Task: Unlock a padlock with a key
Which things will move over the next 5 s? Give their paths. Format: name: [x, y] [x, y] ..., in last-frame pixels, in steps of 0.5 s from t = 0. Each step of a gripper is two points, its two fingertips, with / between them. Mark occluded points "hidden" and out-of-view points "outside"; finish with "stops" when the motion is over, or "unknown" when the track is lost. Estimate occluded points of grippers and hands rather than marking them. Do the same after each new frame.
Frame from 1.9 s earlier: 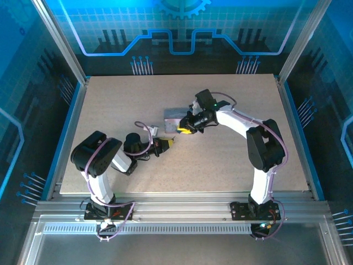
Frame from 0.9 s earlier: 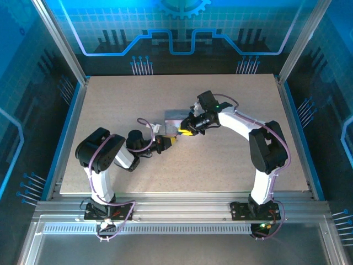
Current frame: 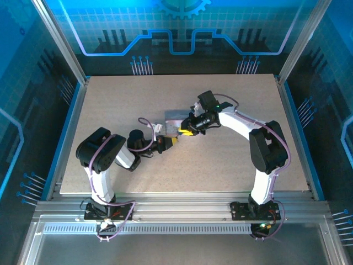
small blue padlock: [181, 132] [182, 132] [183, 132] [183, 132] [184, 132] hidden [189, 136] hidden hidden hidden hidden
small metal key: [178, 137] [178, 136] [179, 134] [176, 135] [174, 136] [172, 135] stops
robot's left gripper: [175, 138]/[175, 138] [176, 137]/[176, 137] [175, 133]/[175, 133] [175, 137]/[175, 137] [171, 135]/[171, 135] [169, 133]/[169, 133] [164, 130]/[164, 130] [165, 134]/[165, 134] stops
robot's right gripper: [181, 131]/[183, 132] [181, 131]/[183, 132] [182, 131]/[183, 132] [182, 131]/[184, 133] [183, 132]/[185, 133] [185, 135]/[192, 138] [186, 132]/[190, 133] [175, 130]/[178, 128] [172, 137]/[175, 135] [171, 138]/[173, 136] [171, 138]/[171, 138]

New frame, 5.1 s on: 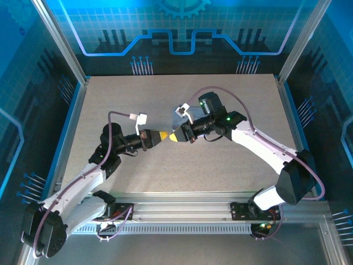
small metal key: [169, 135] [176, 138] [179, 139] [179, 140] [179, 141] [177, 145] [175, 145] [176, 146] [176, 147] [175, 144] [174, 138]
robot's left gripper: [165, 132]/[165, 132] [155, 131]/[160, 136] [174, 137]/[179, 147] [177, 134]/[180, 141] [178, 138]/[178, 138] [175, 143]/[175, 143] [174, 144]/[174, 144] [176, 148]/[176, 148] [177, 148]/[177, 148] [167, 134]/[171, 142] [169, 129]/[171, 133]
robot's right gripper: [171, 137]/[171, 137] [179, 136]/[179, 136] [183, 142]/[183, 142] [182, 143]/[182, 143] [182, 143]/[182, 143] [184, 124]/[192, 129] [179, 136]/[181, 132] [174, 143]/[175, 140] [173, 144]/[173, 144] [175, 138]/[175, 138] [173, 129]/[173, 129]

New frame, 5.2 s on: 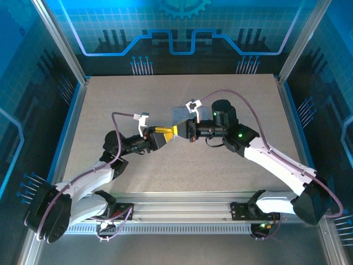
blue and pink tin box: [190, 121] [190, 121] [190, 121] [190, 121] [190, 121] [190, 121] [190, 120] [190, 119] [188, 119] [184, 120] [182, 121]
small metal key: [173, 136] [173, 135] [174, 135] [173, 135] [168, 140] [163, 146] [162, 147] [162, 149] [162, 151] [166, 151] [171, 147]
robot's left gripper: [170, 128]/[172, 131] [172, 127]/[172, 129] [172, 127]/[172, 128] [172, 127]/[172, 127] [162, 137]/[162, 137] [158, 147]/[158, 147] [157, 149]/[157, 149] [157, 150]/[157, 150] [158, 152]/[158, 152] [161, 151]/[161, 151] [168, 148]/[168, 148]
robot's right gripper: [173, 128]/[173, 128] [173, 124]/[173, 124] [173, 124]/[173, 124] [172, 125]/[174, 124] [187, 128]/[195, 129] [189, 143]/[198, 142] [184, 138]/[193, 138] [187, 135]/[195, 136] [189, 135]/[191, 135] [185, 133]/[187, 134] [182, 132]/[183, 133]

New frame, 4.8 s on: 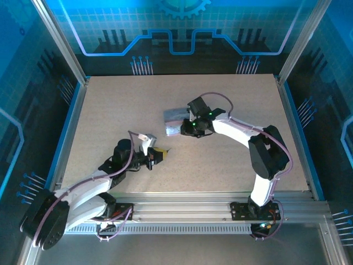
blue and pink tin box: [182, 120] [182, 121] [182, 123] [181, 123] [174, 128] [172, 130] [172, 129] [173, 123] stops
small blue padlock: hidden [182, 130] [182, 129] [179, 125] [169, 137] [164, 144] hidden hidden hidden hidden hidden
small metal key: [168, 150] [176, 143] [177, 135] [178, 134] [173, 136] [160, 137] [146, 130] [145, 132] [145, 134] [145, 136] [147, 139]
robot's left gripper: [164, 151]/[164, 151] [173, 144]/[173, 144] [173, 134]/[173, 134] [175, 132]/[175, 132] [173, 132]/[173, 132] [154, 135]/[154, 135] [143, 131]/[143, 131] [142, 133]/[142, 133] [141, 136]/[141, 136] [141, 139]/[141, 139] [142, 140]/[142, 140]
robot's right gripper: [183, 132]/[185, 133] [182, 130]/[183, 131] [181, 129]/[183, 130] [181, 127]/[182, 128] [182, 125]/[182, 125] [171, 133]/[173, 133] [166, 148]/[168, 148] [175, 138]/[181, 138] [170, 141]/[179, 140] [168, 138]/[177, 137] [172, 136]/[175, 135]

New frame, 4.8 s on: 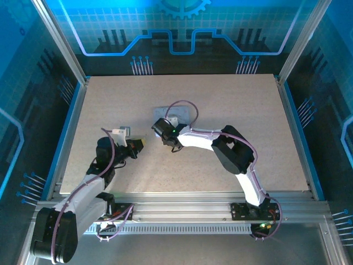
small metal key: [145, 137] [151, 141] [156, 144] [160, 144] [161, 140] [162, 138] stops
robot's left gripper: [141, 139]/[141, 139] [143, 142]/[143, 142] [153, 147]/[153, 147] [157, 145]/[157, 145] [158, 141]/[158, 141] [159, 138]/[159, 138] stops
robot's right gripper: [169, 136]/[177, 136] [171, 136]/[174, 136] [169, 133]/[172, 134] [167, 134]/[169, 135] [166, 132]/[168, 133] stops

